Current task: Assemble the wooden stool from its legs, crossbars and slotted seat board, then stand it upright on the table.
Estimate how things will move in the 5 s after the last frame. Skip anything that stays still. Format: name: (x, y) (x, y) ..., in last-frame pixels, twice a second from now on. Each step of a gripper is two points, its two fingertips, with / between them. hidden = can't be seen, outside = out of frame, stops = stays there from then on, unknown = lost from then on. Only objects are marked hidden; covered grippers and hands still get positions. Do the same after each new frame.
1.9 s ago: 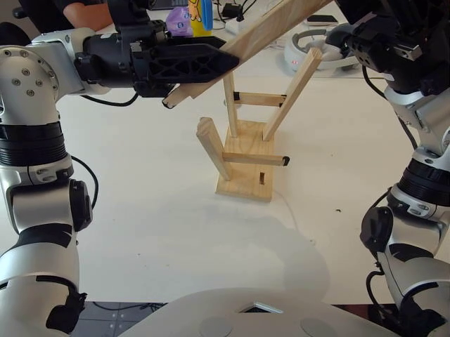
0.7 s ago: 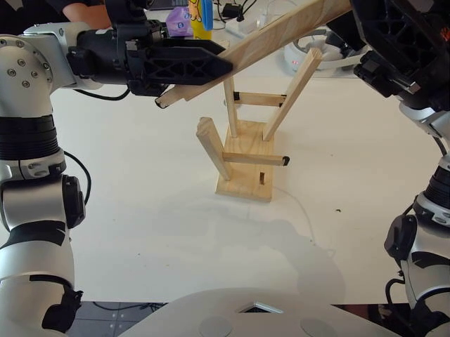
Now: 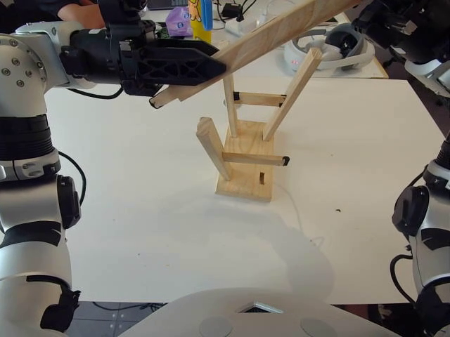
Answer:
wooden stool leg: (279, 29) (280, 27) (282, 24) (286, 28) (298, 47) (303, 52) (305, 58) (320, 66) (345, 73) (375, 64) (391, 30)
left gripper: (221, 51)/(227, 68) (221, 48)/(227, 66) (220, 45)/(227, 63) (221, 49)/(228, 67) (228, 67)/(234, 85) (231, 71)/(236, 89) (233, 74)/(238, 93) (219, 85)/(224, 104) (193, 99)/(200, 117) (178, 133)/(187, 150) (216, 193)/(224, 208)
right gripper: (345, 0)/(369, 0) (336, 12)/(363, 16) (327, 24)/(358, 32) (321, 35)/(353, 41) (311, 32)/(343, 38) (301, 24)/(329, 30) (304, 28)/(324, 35) (331, 32)/(349, 40) (370, 31)/(394, 37) (401, 29)/(429, 35) outside

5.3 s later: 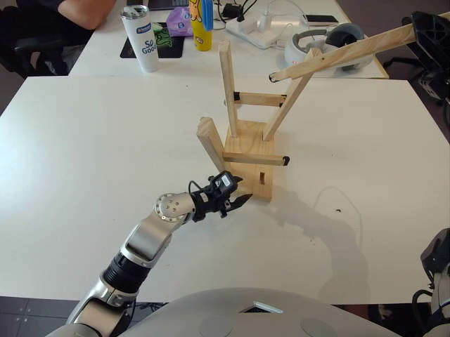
wooden stool leg: (371, 46) (366, 65) (327, 114) (295, 154) (291, 157) (281, 159) (271, 158) (262, 156) (253, 151) (255, 142) (266, 132)
wooden stool assembly: (250, 133) (242, 133) (238, 133) (236, 133) (236, 133) (234, 133) (233, 133) (232, 133) (229, 131) (230, 123) (236, 117)
left gripper: (243, 179)/(253, 194) (230, 180)/(236, 197) (222, 180)/(228, 197) (216, 180)/(222, 197) (216, 180)/(222, 197) (215, 180)/(222, 196) (215, 179)/(222, 195) (214, 178)/(222, 193) (219, 180)/(227, 195) stops
right gripper: (403, 19)/(412, 15) (389, 40)/(394, 43) (336, 95)/(335, 104) (293, 139)/(286, 155) (286, 144)/(281, 161) (274, 147)/(267, 166) (262, 147)/(255, 167) (253, 145)/(245, 165) (244, 140)/(237, 158) (247, 131)/(240, 148) (258, 119)/(249, 137)

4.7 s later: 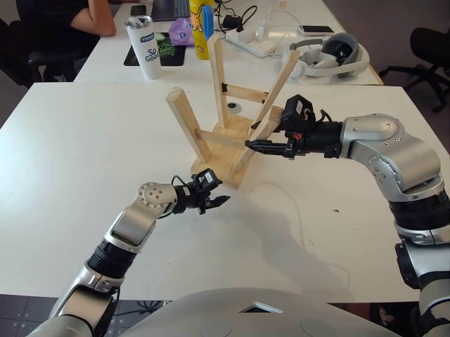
wooden stool leg: (259, 138) (270, 128) (283, 122) (293, 121) (292, 121) (291, 120) (289, 121) stops
wooden stool assembly: (233, 119) (237, 115) (243, 112) (248, 112) stops
left gripper: (223, 182)/(231, 197) (218, 183)/(226, 197) (211, 182)/(220, 196) (215, 170)/(223, 181) (232, 157)/(237, 162) (232, 156)/(236, 159) (232, 156)/(235, 159) (233, 156)/(236, 159) (235, 157)/(238, 159) (238, 157)/(241, 159) (222, 140)/(226, 143)
right gripper: (251, 126)/(245, 143) (263, 115)/(253, 133) (292, 102)/(275, 121) (309, 122)/(292, 137) (283, 167)/(278, 174) (312, 117)/(309, 120) (334, 56)/(331, 59) (296, 50)/(293, 53) (276, 47)/(273, 50) (284, 48)/(282, 51) (333, 79)/(330, 80)

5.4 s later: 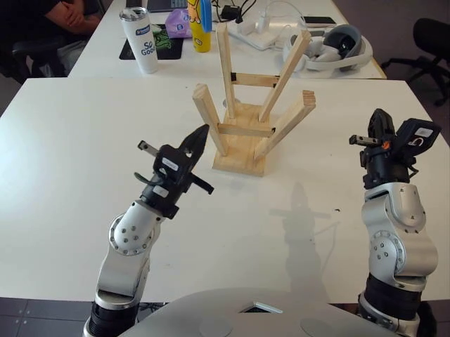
wooden stool leg: (287, 124) (289, 124) (282, 121) (282, 121) (252, 123) (210, 143) (186, 160) (182, 164) (182, 163) (165, 162) (169, 163)
wooden stool assembly: (248, 113) (250, 113) (249, 110) (250, 110) (236, 109) (224, 126) (217, 137) (215, 139) (215, 138) (215, 146) (221, 149)
left gripper: (206, 124)/(210, 126) (154, 103)/(157, 103) (207, 113)/(211, 114) (165, 73)/(168, 73) (178, 88)/(181, 89) (148, 115)/(152, 116) (142, 132)/(146, 132) (143, 160)/(146, 161) (164, 171)/(167, 173) (164, 173)/(167, 175) (163, 179)/(167, 181)
right gripper: (380, 109)/(377, 110) (365, 95)/(361, 95) (325, 108)/(321, 108) (309, 95)/(305, 96) (290, 94)/(287, 95) (220, 124)/(218, 128) (312, 27)/(308, 28) (303, 108)/(301, 111) (273, 155)/(272, 158) (267, 180)/(266, 183) (273, 186)/(272, 189)

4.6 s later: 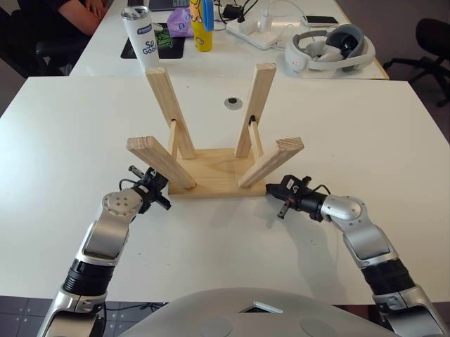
wooden stool leg: (161, 161) (170, 164) (178, 166) (178, 135) (181, 93) (188, 103) (192, 108) (191, 104) (189, 101) (188, 90) (188, 63)
wooden stool assembly: (215, 147) (223, 149) (229, 150) (227, 143) (224, 135) (228, 142) (234, 143) (233, 139) (232, 136) (231, 122) (229, 97)
left gripper: (162, 173)/(166, 176) (163, 180)/(167, 182) (167, 186)/(170, 188) (171, 173)/(174, 176) (163, 152)/(165, 156) (160, 159)/(161, 162) (157, 178)/(160, 180) (164, 174)/(167, 176) (170, 169)/(174, 171) (173, 154)/(176, 157) (163, 112)/(167, 115)
right gripper: (266, 185)/(266, 188) (275, 186)/(274, 189) (281, 187)/(280, 190) (281, 177)/(280, 180) (284, 162)/(282, 166) (290, 170)/(288, 173) (297, 179)/(295, 182) (293, 173)/(291, 176) (289, 167)/(287, 170) (288, 148)/(287, 152) (292, 114)/(290, 117)

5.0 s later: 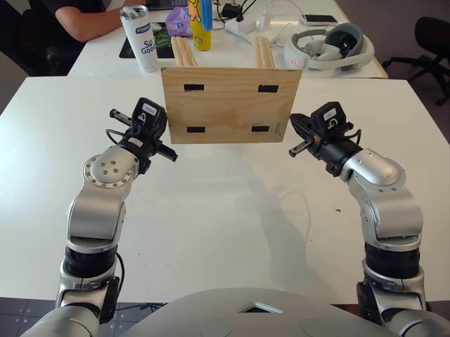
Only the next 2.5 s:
wooden stool leg: (188, 63) (188, 69) (189, 81) (190, 94) (189, 101) (188, 102)
wooden stool assembly: (229, 97) (226, 87) (227, 98) (227, 108) (228, 115) (227, 115)
left gripper: (163, 112)/(167, 115) (159, 98)/(162, 101) (160, 111)/(162, 114) (161, 123)/(163, 126) (140, 107)/(143, 109) (99, 61)/(103, 61)
right gripper: (292, 114)/(290, 117) (295, 90)/(292, 93) (291, 102)/(288, 106) (286, 115)/(284, 118) (305, 108)/(302, 110) (346, 79)/(342, 80)

